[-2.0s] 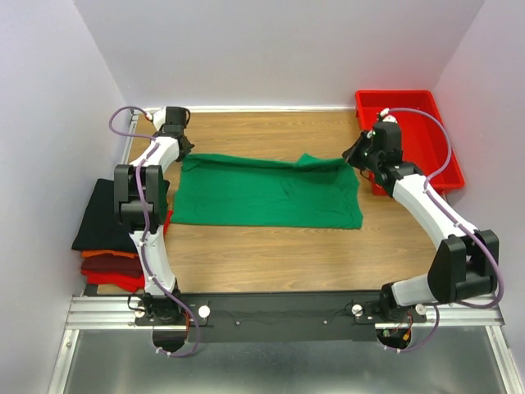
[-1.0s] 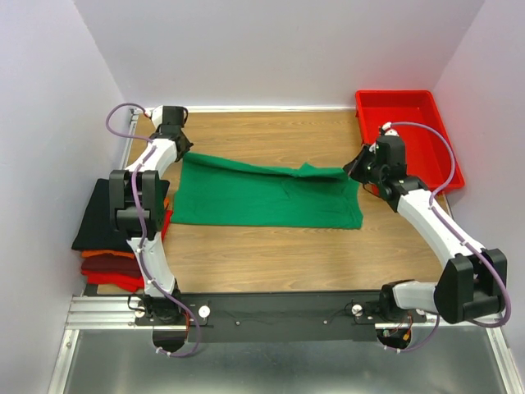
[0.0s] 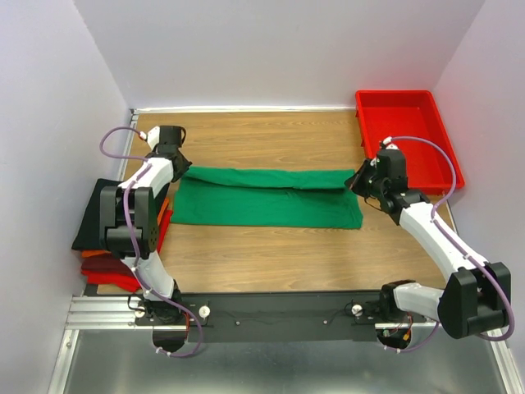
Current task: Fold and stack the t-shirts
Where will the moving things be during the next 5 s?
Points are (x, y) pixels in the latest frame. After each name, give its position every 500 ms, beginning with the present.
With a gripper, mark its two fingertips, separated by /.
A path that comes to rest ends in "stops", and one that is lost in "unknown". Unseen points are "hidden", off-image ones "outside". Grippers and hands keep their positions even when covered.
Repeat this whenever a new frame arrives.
robot's left gripper: (181, 170)/(181, 170) (181, 184)/(184, 181) (179, 175)/(189, 167) (191, 185)/(199, 178) (183, 186)/(191, 180) (183, 186)/(191, 180) (184, 184)/(191, 178) (183, 181)/(191, 175) stops
robot's right gripper: (347, 182)/(347, 182) (348, 190)/(348, 190) (341, 191)/(351, 195) (322, 178)/(331, 182) (312, 178)/(321, 181) (300, 191)/(309, 193) (288, 202)/(297, 203) (317, 181)/(326, 183) (316, 196)/(322, 198) (303, 208)/(309, 209) (301, 197)/(306, 197)

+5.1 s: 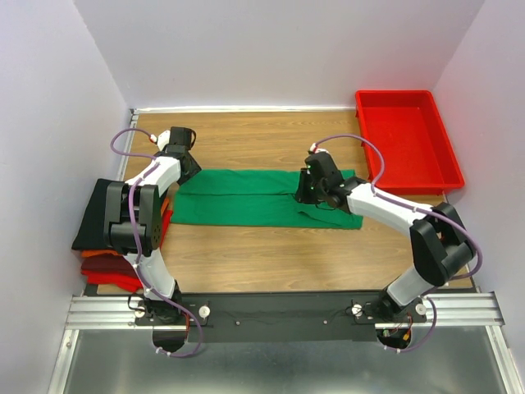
robot's left gripper: (185, 178)/(193, 172) (185, 178)/(193, 172) (185, 177)/(193, 171) (185, 177)/(193, 171) (186, 177)/(194, 171) (186, 177)/(194, 171) (186, 177)/(194, 171) (186, 177)/(194, 171) (188, 176)/(198, 169) (230, 189)/(239, 187) (251, 207)/(259, 206)
robot's right gripper: (296, 197)/(300, 197) (297, 204)/(301, 204) (298, 208)/(302, 208) (299, 207)/(299, 207) (297, 204)/(297, 204) (295, 207)/(298, 207) (298, 209)/(298, 209) (292, 203)/(292, 203) (287, 206)/(300, 205) (317, 188)/(333, 192) (311, 175)/(326, 179)

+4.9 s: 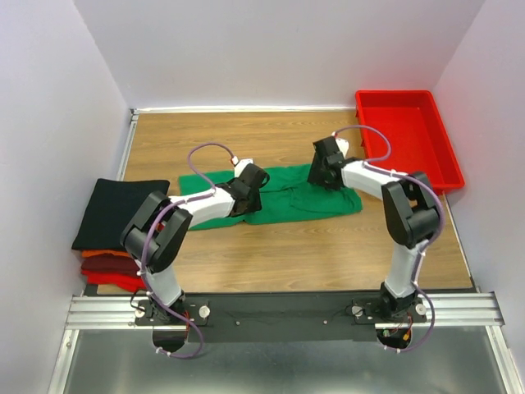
green t-shirt: (270, 195) (267, 200) (267, 199) (267, 197) (273, 193) (304, 187) (310, 185) (310, 185) (310, 185) (309, 186) (302, 194)
robot's left gripper: (249, 206)/(257, 206) (299, 219)/(307, 219) (293, 190)/(304, 190) (242, 215)/(254, 214) (254, 220)/(265, 220) (315, 221)/(323, 221) (306, 206)/(317, 207) (270, 240)/(281, 242) (279, 242)/(288, 243) (283, 250)/(285, 251) (268, 260)/(268, 260)
robot's right gripper: (312, 180)/(328, 184) (288, 142)/(305, 143) (285, 133)/(306, 133) (297, 141)/(313, 144) (298, 146)/(312, 147) (293, 133)/(312, 131) (296, 127)/(318, 125) (317, 160)/(341, 164) (323, 197)/(346, 204) (321, 203)/(343, 210) (313, 237)/(335, 241)

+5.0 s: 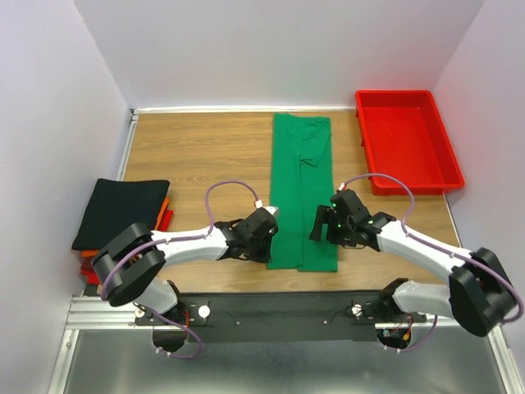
green t-shirt: (302, 194) (297, 202) (297, 202) (296, 203) (296, 205) (295, 205) (295, 205) (296, 204) (297, 195) (297, 182) (298, 175)
robot's left gripper: (269, 260)/(269, 260) (261, 267)/(261, 267) (262, 268)/(262, 268) (262, 268)/(262, 268) (260, 271)/(260, 271) (251, 271)/(262, 272) (252, 274)/(259, 275) (259, 275)/(259, 275) (270, 237)/(270, 237) (276, 207)/(276, 207) (277, 184)/(277, 184)
robot's right gripper: (312, 236)/(334, 240) (320, 254)/(338, 259) (325, 273)/(335, 276) (321, 275)/(327, 277) (327, 279)/(327, 279) (323, 276)/(333, 280) (326, 278)/(332, 280) (325, 279)/(326, 279) (319, 244)/(319, 244) (316, 211)/(316, 211) (320, 186)/(320, 186)

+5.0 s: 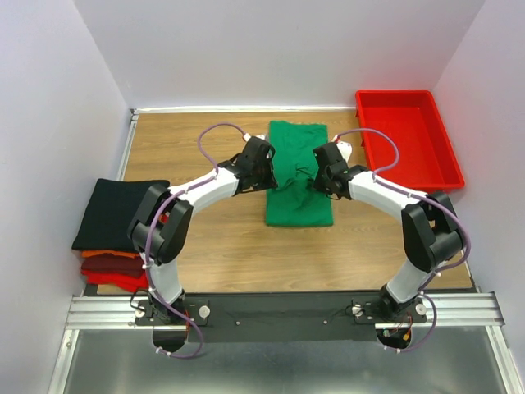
green t-shirt: (299, 175) (299, 171) (299, 170) (299, 170) (298, 171) (288, 182) (286, 191) (286, 191) (289, 194) stops
robot's left gripper: (277, 184)/(277, 184) (274, 166)/(274, 166) (257, 162)/(275, 158) (285, 171)/(285, 171) (282, 194)/(282, 194) (269, 210)/(269, 210) (264, 209)/(264, 209) (262, 235)/(262, 235) (262, 236)/(262, 236) (257, 239)/(257, 239) (249, 237)/(249, 237)
robot's right gripper: (320, 186)/(320, 186) (326, 171)/(326, 171) (317, 162)/(332, 168) (301, 169)/(313, 172) (299, 183)/(312, 185) (290, 199)/(302, 200) (293, 202)/(306, 203) (290, 237)/(303, 237) (299, 241)/(311, 243) (309, 241)/(321, 244) (315, 248)/(323, 249)

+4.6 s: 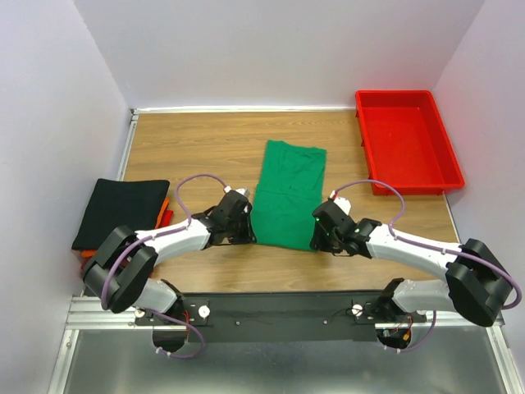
green t-shirt: (289, 196) (289, 196) (289, 196) (289, 196) (289, 197) (288, 202) (286, 207) (285, 210) (284, 199) (284, 196) (282, 188)
robot's left gripper: (256, 239)/(256, 239) (249, 237)/(249, 237) (242, 233)/(249, 232) (243, 236)/(252, 235) (251, 235)/(254, 235) (255, 242)/(255, 242) (253, 250)/(253, 250) (252, 237)/(252, 237) (251, 204)/(251, 204) (256, 170)/(256, 170) (247, 149)/(262, 145)
robot's right gripper: (312, 243)/(321, 245) (315, 248)/(322, 249) (315, 248)/(323, 249) (315, 246)/(324, 249) (311, 242)/(319, 246) (313, 250)/(313, 250) (317, 260)/(317, 260) (319, 244)/(319, 244) (319, 213)/(319, 213) (321, 183)/(321, 183) (314, 162)/(330, 168)

